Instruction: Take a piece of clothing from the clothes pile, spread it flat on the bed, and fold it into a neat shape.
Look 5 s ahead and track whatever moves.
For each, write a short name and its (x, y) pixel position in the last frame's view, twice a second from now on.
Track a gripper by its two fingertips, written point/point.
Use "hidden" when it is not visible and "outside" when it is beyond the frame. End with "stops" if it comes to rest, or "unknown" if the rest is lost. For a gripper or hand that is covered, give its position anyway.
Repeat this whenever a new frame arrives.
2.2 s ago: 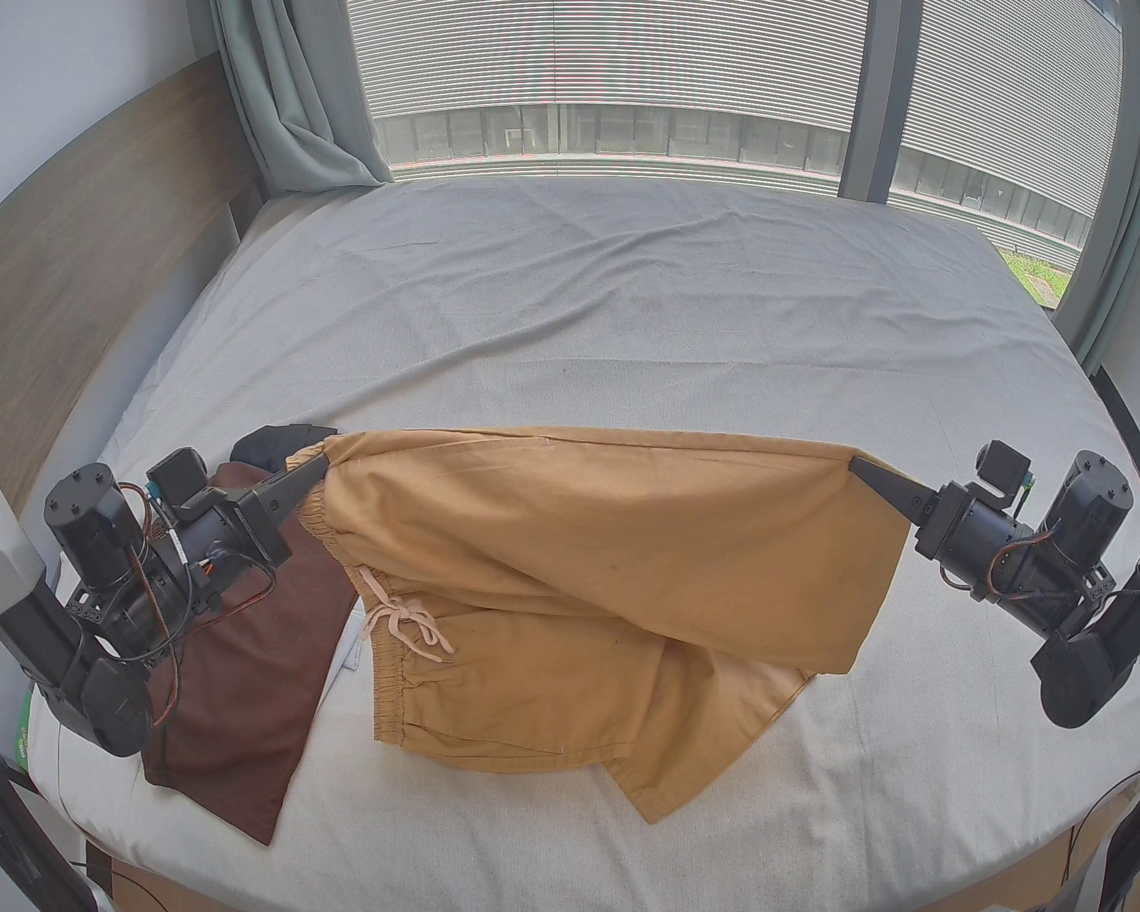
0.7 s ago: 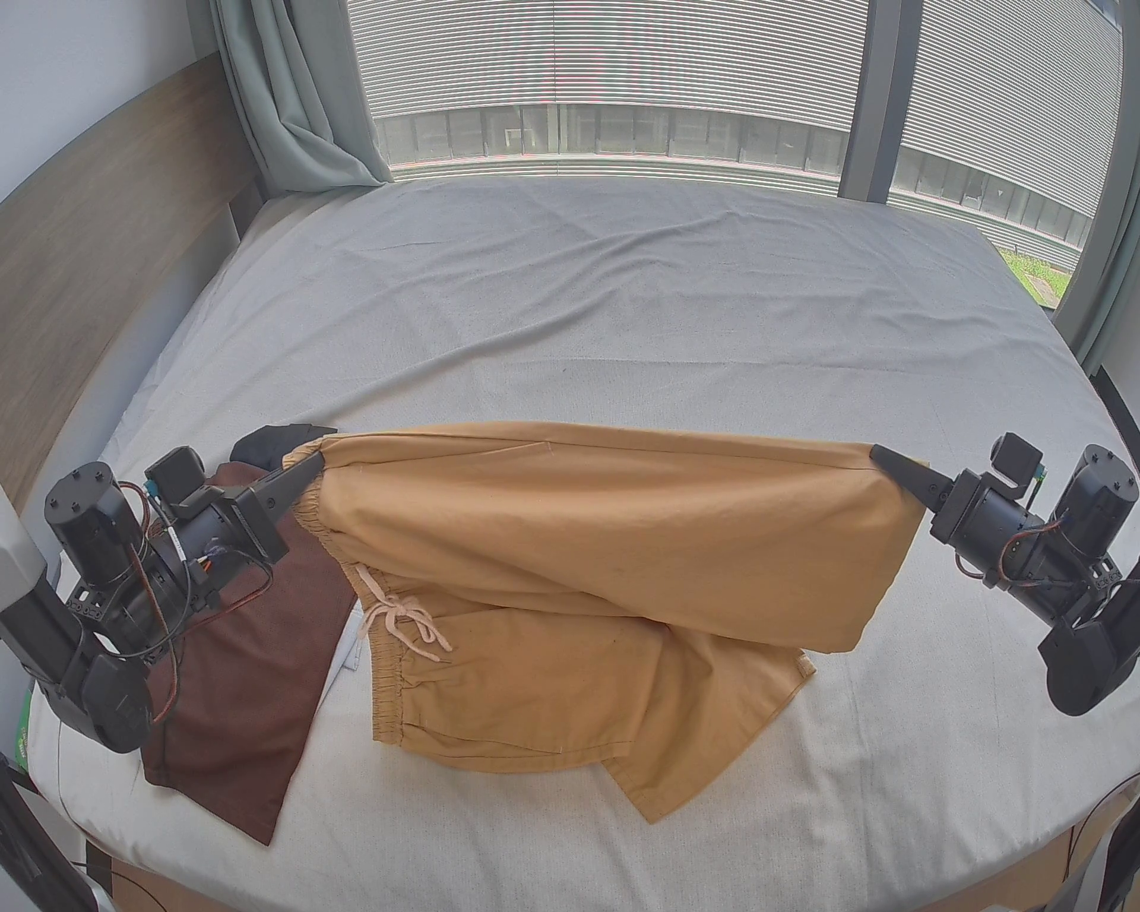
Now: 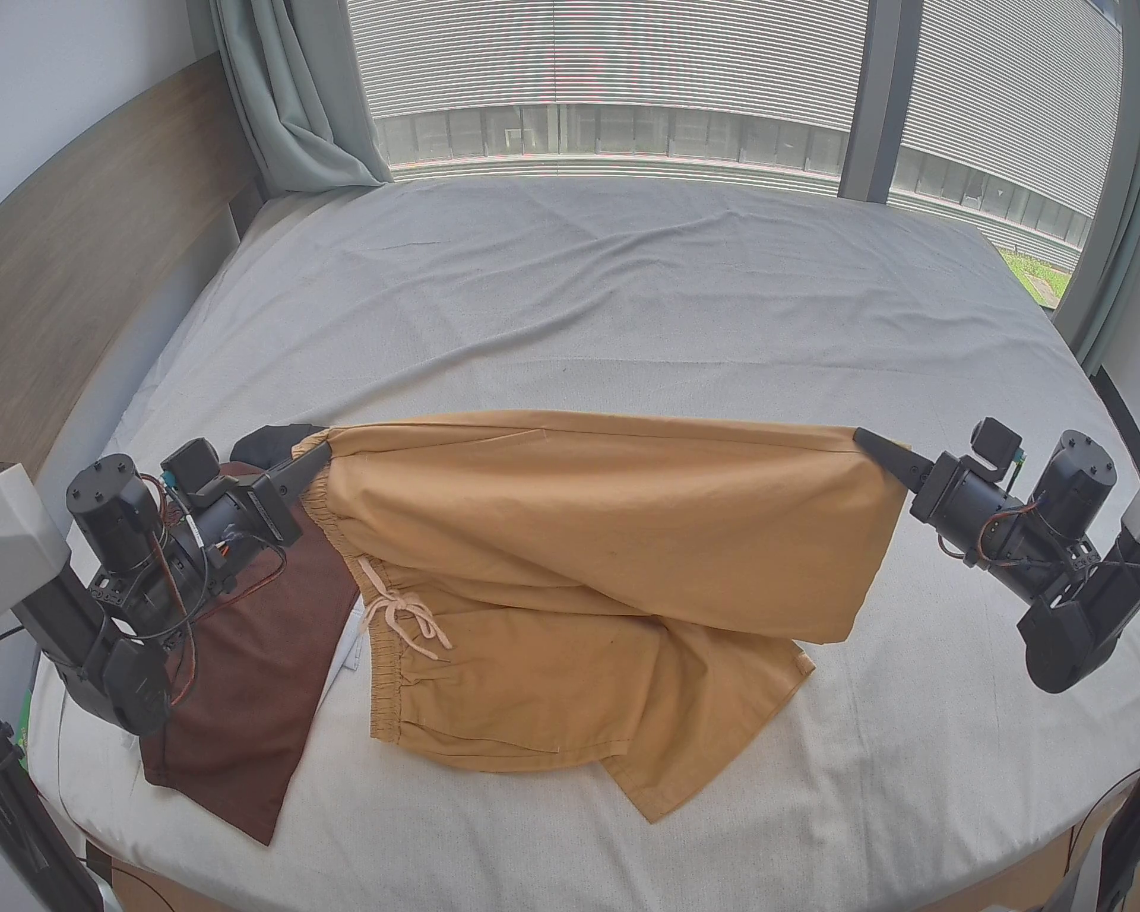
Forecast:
tan drawstring shorts: (600, 579) (597, 575) (595, 575) (593, 575) (591, 575) (590, 577) (588, 582) (586, 587) (586, 594) stops
robot's left gripper: (320, 451)/(323, 450) (331, 440)/(334, 439) (341, 435)/(343, 434) (349, 431)/(351, 430) (357, 432)/(360, 431) (363, 432)/(366, 430) (369, 439)/(371, 437) (356, 452)/(388, 421) (352, 486)/(390, 450) (336, 503)/(382, 474) (323, 523)/(372, 507)
robot's right gripper: (862, 430)/(863, 431) (845, 419)/(847, 420) (830, 417)/(831, 418) (814, 414)/(815, 414) (801, 406)/(802, 406) (788, 410)/(790, 411) (784, 414)/(785, 414) (772, 402)/(800, 409) (767, 458)/(800, 464) (778, 469)/(814, 476) (791, 504)/(829, 503)

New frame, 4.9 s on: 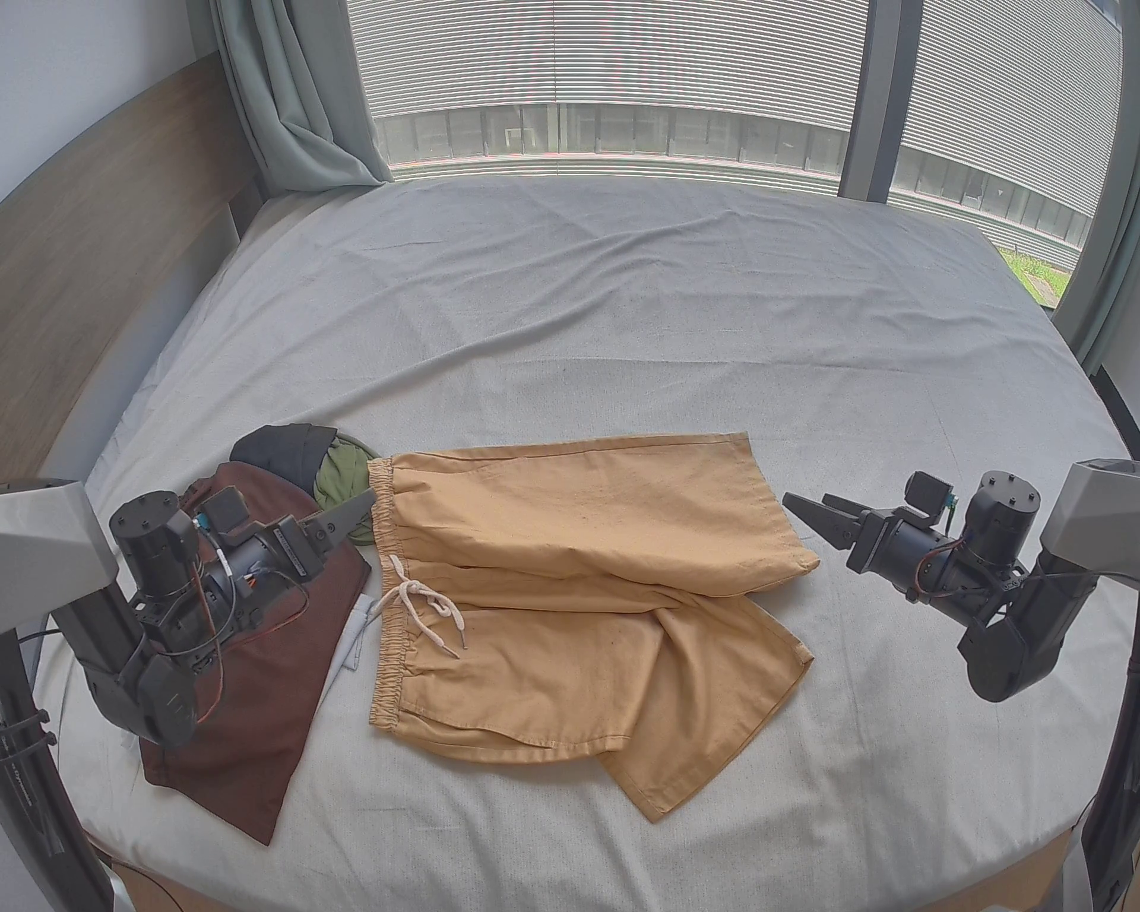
robot's left gripper: (324, 517)/(372, 498) (318, 531)/(371, 526) (326, 576)/(380, 583) (337, 611)/(394, 625) (339, 618)/(395, 632) stops
robot's right gripper: (788, 495)/(826, 495) (793, 539)/(832, 531) (791, 576)/(833, 561) (790, 619)/(834, 601) (778, 658)/(823, 643) (767, 667)/(809, 654) (793, 647)/(795, 646) (811, 596)/(814, 596) (807, 570)/(809, 570) (801, 570)/(808, 570) (785, 603)/(829, 599)

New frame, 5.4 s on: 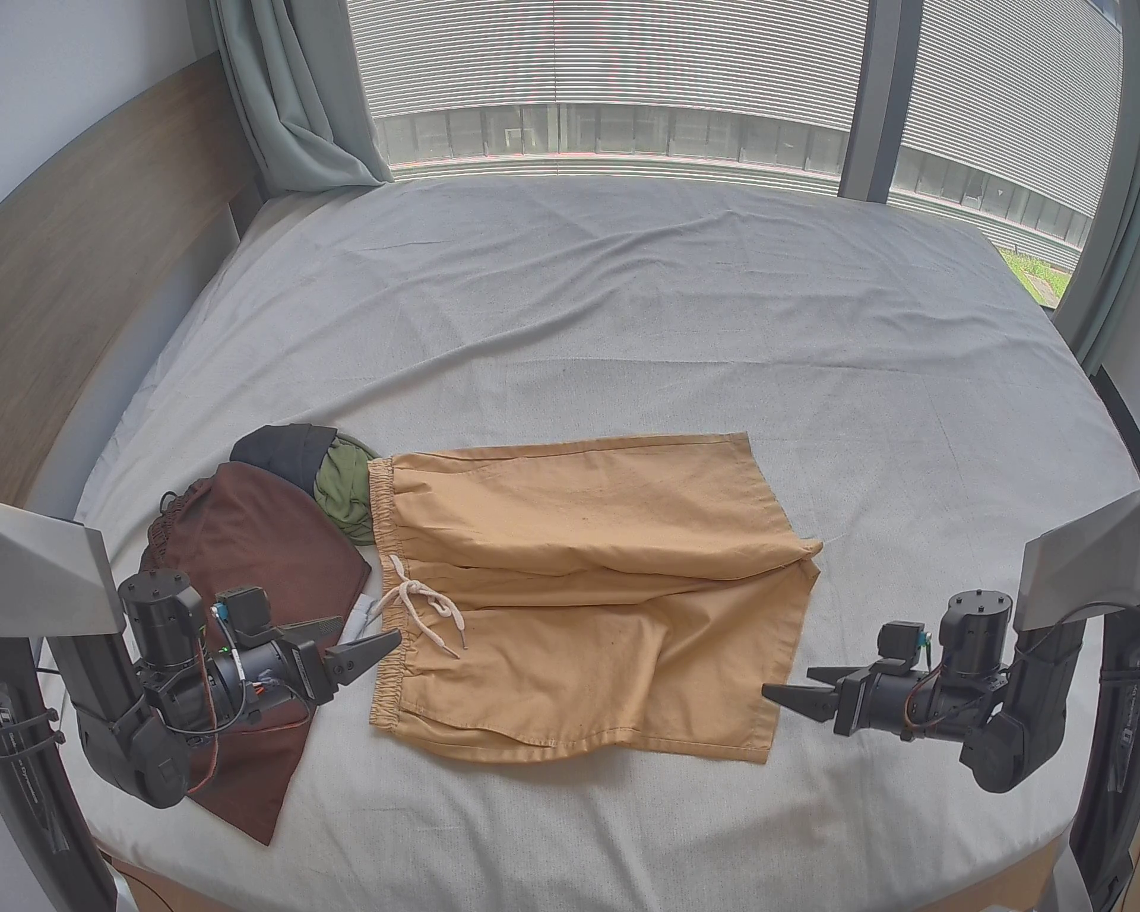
robot's left gripper: (343, 622)/(398, 637) (342, 622)/(397, 637) (342, 622)/(397, 636) (341, 621)/(396, 636) (342, 622)/(397, 636) (343, 626)/(398, 640) (339, 634)/(393, 646) (342, 650)/(395, 661) (357, 701)/(407, 714) (367, 714)/(418, 724) (381, 715)/(430, 715)
robot's right gripper: (765, 686)/(809, 669) (748, 733)/(793, 715) (736, 751)/(781, 733) (718, 752)/(763, 739) (740, 741)/(742, 741) (773, 743)/(776, 742) (798, 732)/(801, 732) stops

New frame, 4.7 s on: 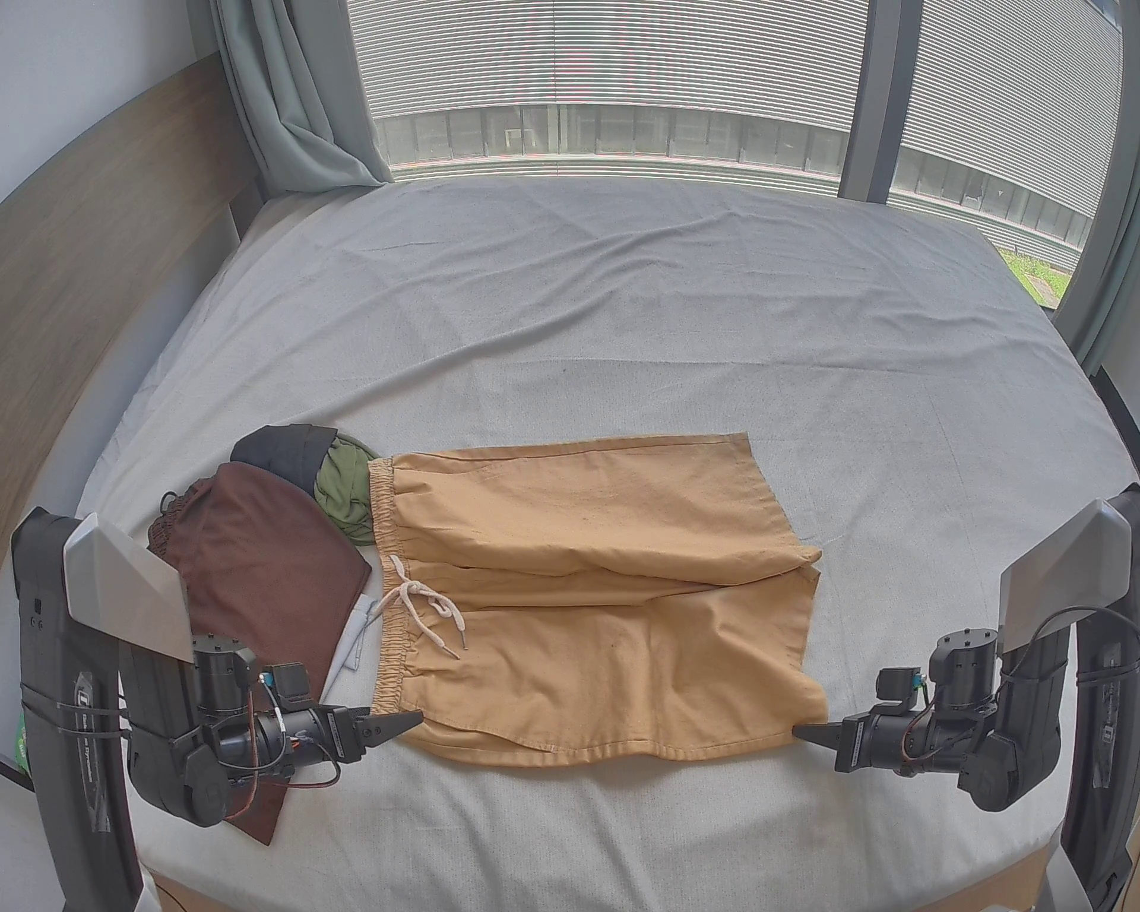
tan drawstring shorts: (591, 600) (592, 605) (593, 610) (593, 615) (594, 621) (595, 627) stops
robot's left gripper: (372, 716)/(421, 719) (384, 715)/(428, 716) (397, 728)/(401, 728) (373, 741)/(377, 742) (368, 762)/(372, 763) (366, 761)/(371, 762) (345, 750)/(397, 762) (352, 751)/(403, 764) (376, 757)/(380, 758) stops
robot's right gripper: (795, 727)/(798, 727) (796, 727)/(799, 726) (799, 734)/(802, 733) (811, 763)/(814, 762) (816, 782)/(819, 780) (816, 783)/(819, 781) (791, 795)/(839, 767) (791, 795)/(839, 767) (788, 797)/(836, 768) (787, 796)/(829, 769) (809, 786)/(812, 784)

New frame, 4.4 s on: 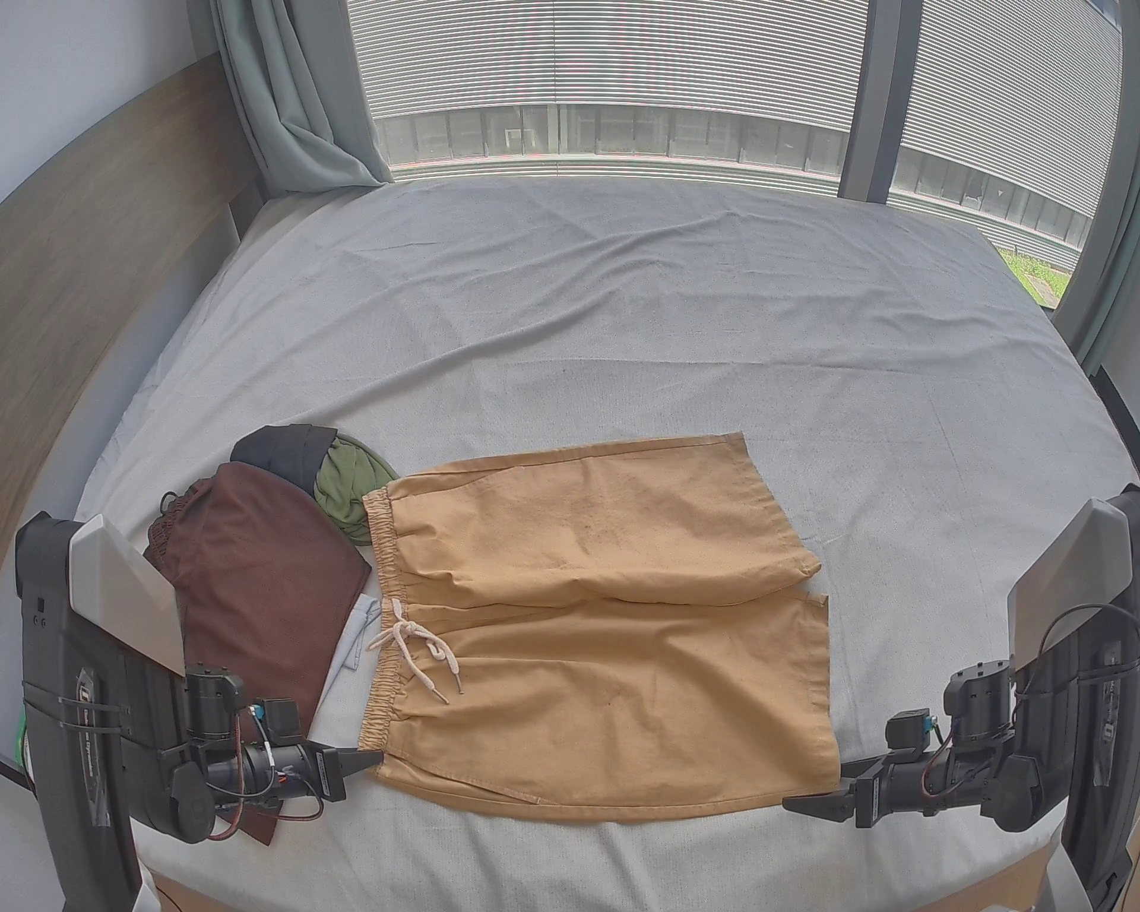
tan drawstring shorts: (595, 629) (595, 632) (595, 635) (596, 637) (597, 639) (597, 635) (597, 626) (595, 619) (594, 611) (592, 602) (591, 590)
robot's left gripper: (376, 756)/(380, 757) (376, 755)/(380, 756) (364, 774)/(368, 775) (360, 782)/(363, 784) (360, 768)/(363, 769) (368, 733)/(371, 734) (365, 680)/(368, 681) (359, 651)/(362, 651) (357, 644)/(360, 644) (348, 620)/(350, 620) (338, 600)/(340, 599)
robot's right gripper: (785, 799)/(831, 770) (809, 784)/(811, 782) (810, 790)/(813, 788) (817, 798)/(819, 796) (813, 780)/(816, 778) (812, 744)/(815, 742) (818, 715)/(820, 713) (818, 708)/(821, 705) (820, 700)/(822, 697) (826, 684)/(828, 681) (829, 642)/(830, 639)

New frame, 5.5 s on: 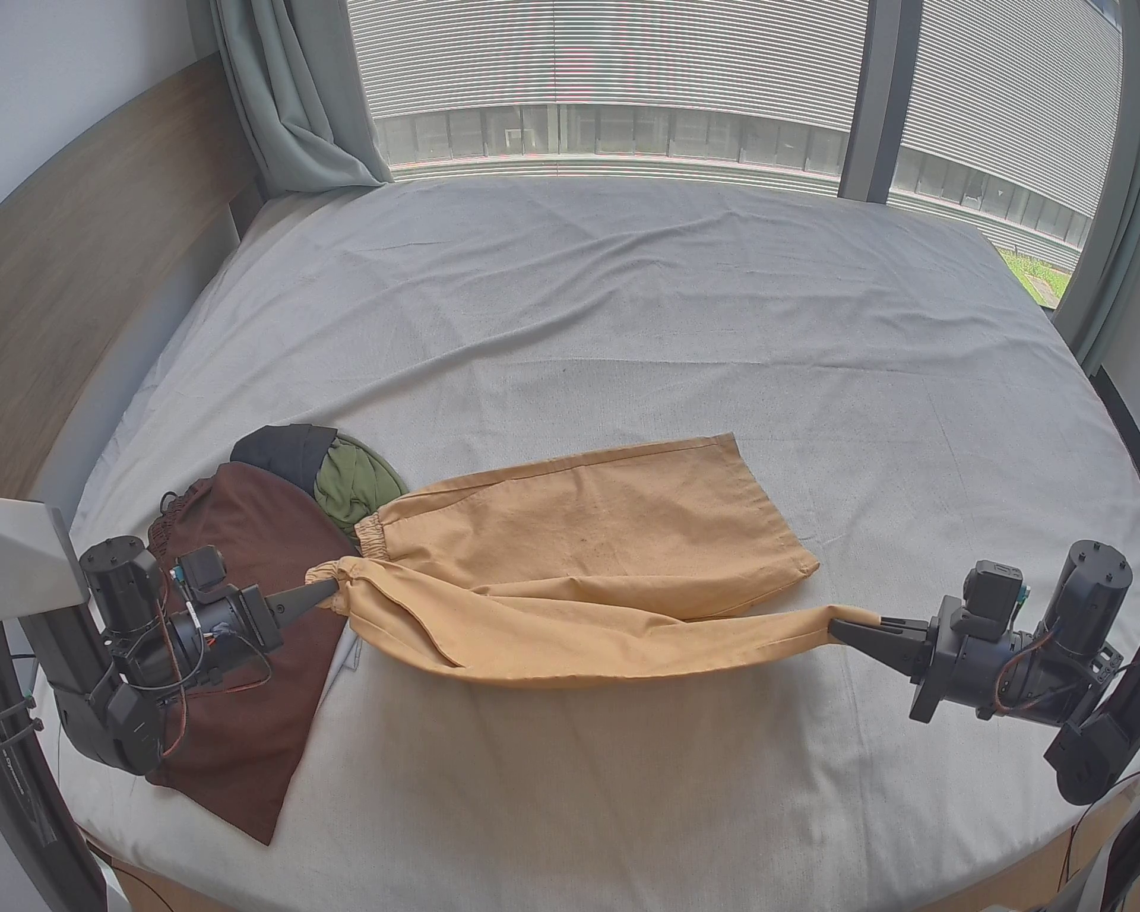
tan drawstring shorts: (588, 575) (584, 558) (587, 552) (586, 545) (589, 543) (591, 543) (591, 543) (591, 541) stops
robot's left gripper: (331, 587)/(334, 586) (324, 569)/(327, 568) (323, 561)/(326, 559) (321, 544)/(324, 542) (333, 543)/(335, 541) (343, 537)/(346, 535) (348, 529)/(351, 527) (359, 528)/(362, 526) (358, 528)/(365, 522) (333, 528)/(367, 493) (327, 522)/(361, 486)
robot's right gripper: (833, 622)/(835, 620) (829, 567)/(831, 565) (823, 501)/(825, 500) (805, 468)/(807, 468) (796, 436)/(798, 437) (786, 423)/(787, 424) (773, 420)/(775, 421) (769, 426)/(771, 427) (757, 428)/(762, 430) (742, 428)/(775, 442) (735, 448)/(770, 462)

